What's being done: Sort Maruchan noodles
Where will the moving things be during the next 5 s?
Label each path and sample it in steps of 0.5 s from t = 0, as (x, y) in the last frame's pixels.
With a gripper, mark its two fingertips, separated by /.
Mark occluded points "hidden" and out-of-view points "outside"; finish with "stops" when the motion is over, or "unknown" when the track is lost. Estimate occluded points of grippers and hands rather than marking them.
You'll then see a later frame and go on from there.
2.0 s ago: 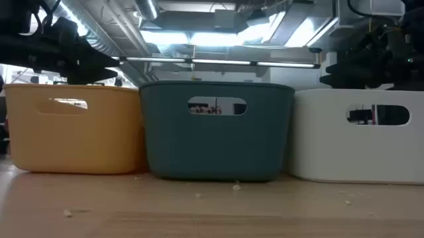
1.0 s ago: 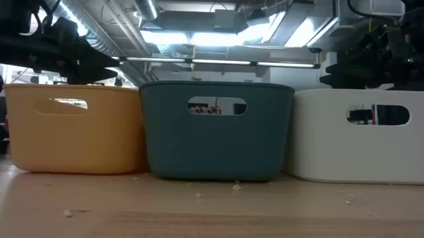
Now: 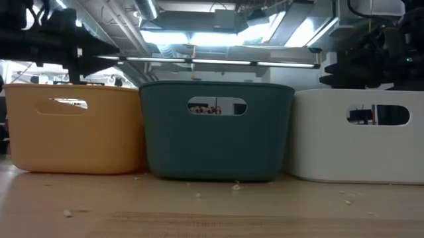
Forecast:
robot's left gripper: (118, 61)/(119, 49) (117, 55)/(119, 43) (118, 53)/(118, 38) (118, 43)/(114, 23) (119, 44)/(114, 25) (119, 55)/(117, 37) (119, 57)/(117, 39) (119, 57)/(117, 39) (119, 57)/(118, 40) (119, 60)/(118, 43) (119, 64)/(119, 48)
robot's right gripper: (329, 62)/(324, 73) (324, 54)/(323, 65) (317, 45)/(318, 53) (293, 96)/(300, 92) (305, 122)/(325, 122) (296, 136)/(317, 137) (301, 141)/(307, 142) (307, 129)/(308, 129) (308, 89)/(308, 89) (324, 122)/(335, 125) (319, 149)/(324, 146)

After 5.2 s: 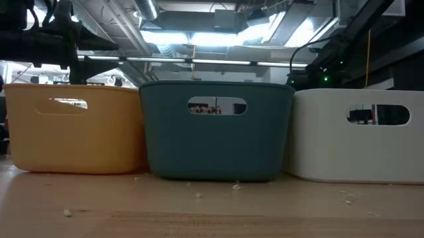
red and yellow Maruchan noodle packet: hidden hidden hidden (297, 91) (309, 89) (322, 87) (350, 99) (376, 113) (375, 125) (372, 138) (372, 138)
robot's right gripper: (320, 155)/(323, 152) (321, 154)/(322, 154) (326, 134)/(326, 134) (323, 86)/(323, 86) (360, 40)/(360, 40) (372, 75)/(372, 75) (371, 97)/(371, 97) (376, 105)/(377, 105) (369, 95)/(386, 111) (331, 25)/(341, 49) (288, 86)/(294, 90)

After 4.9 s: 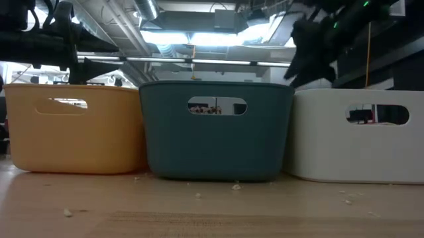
robot's left gripper: (119, 66)/(119, 50) (118, 73)/(119, 58) (117, 76)/(119, 62) (117, 75)/(119, 61) (117, 75)/(119, 61) (118, 74)/(119, 59) stops
robot's right gripper: (287, 74)/(292, 82) (293, 126)/(300, 124) (280, 140)/(284, 137) (286, 147)/(288, 145) (295, 147)/(295, 147) (294, 121)/(294, 121) (300, 94)/(300, 94) (332, 124)/(340, 119) (320, 144)/(331, 142) (326, 152)/(332, 151) (331, 140)/(332, 140)

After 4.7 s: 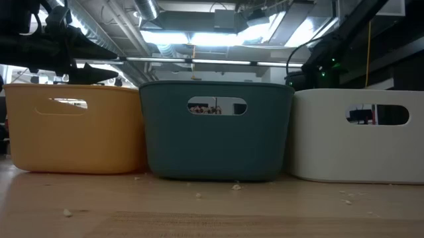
red and yellow Maruchan noodle packet: hidden hidden (299, 87) (326, 47) (348, 82) (357, 104) (355, 107) (361, 109) (364, 113) (368, 117) (368, 120)
robot's right gripper: (330, 146)/(331, 146) (324, 129)/(324, 129) (322, 73)/(322, 73) (360, 36)/(360, 36) (369, 77)/(369, 78) (345, 73)/(363, 86) (358, 72)/(376, 86) (320, 31)/(329, 48) (319, 83)/(327, 89) (320, 68)/(327, 74) (333, 106)/(340, 108)

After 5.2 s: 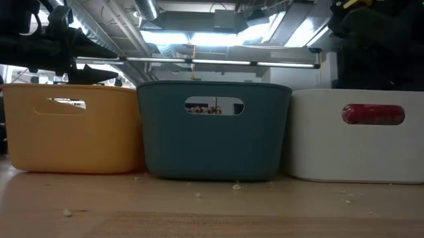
robot's right gripper: (331, 107)/(339, 109) (306, 70)/(314, 74) (313, 97)/(320, 100) (305, 44)/(321, 53) (278, 98)/(307, 102) (262, 132)/(288, 143) (266, 139)/(290, 152) (276, 145)/(281, 147) (270, 128)/(270, 128) (276, 80)/(276, 80) outside

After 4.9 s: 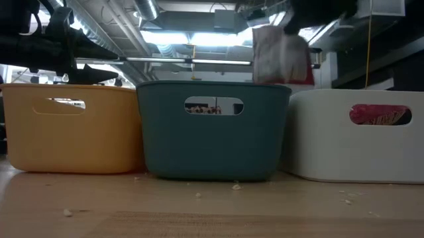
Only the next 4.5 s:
red and white Maruchan noodle packet: (282, 56) (299, 33) (295, 54) (294, 68) (299, 82) (305, 97) (315, 93) (324, 90) (319, 94) (311, 101)
white plastic bin: (366, 136) (366, 136) (366, 136) (366, 136) (369, 136) (376, 135) (383, 135) (390, 134) (385, 135) (377, 135)
robot's right gripper: (291, 17)/(291, 17) outside (301, 21)/(301, 21) (305, 33)/(305, 33) (308, 57)/(308, 57) (343, 66)/(338, 55) (376, 37)/(352, 21) outside outside outside/(400, 127)

